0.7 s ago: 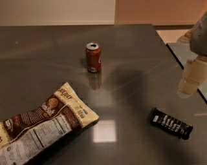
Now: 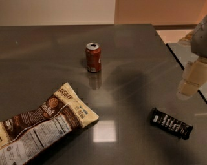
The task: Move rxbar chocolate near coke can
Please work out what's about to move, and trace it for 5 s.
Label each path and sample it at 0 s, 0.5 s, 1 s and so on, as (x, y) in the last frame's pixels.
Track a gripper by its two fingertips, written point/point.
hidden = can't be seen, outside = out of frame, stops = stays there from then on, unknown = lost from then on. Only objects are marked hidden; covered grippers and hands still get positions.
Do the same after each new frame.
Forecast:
black rxbar chocolate bar: (171, 124) (171, 124) (171, 124) (171, 124) (171, 124) (171, 124) (171, 124) (169, 126) (168, 126) (165, 124) (157, 115)
robot gripper: (178, 43)/(180, 97) (180, 56)/(182, 113) (183, 70)/(184, 128) (184, 83)/(185, 144) (181, 93)/(183, 154) (178, 99)/(180, 159) (174, 108)/(175, 149) (171, 117)/(171, 136) (170, 118)/(171, 133) (168, 115)/(168, 123) (159, 105)/(160, 108)

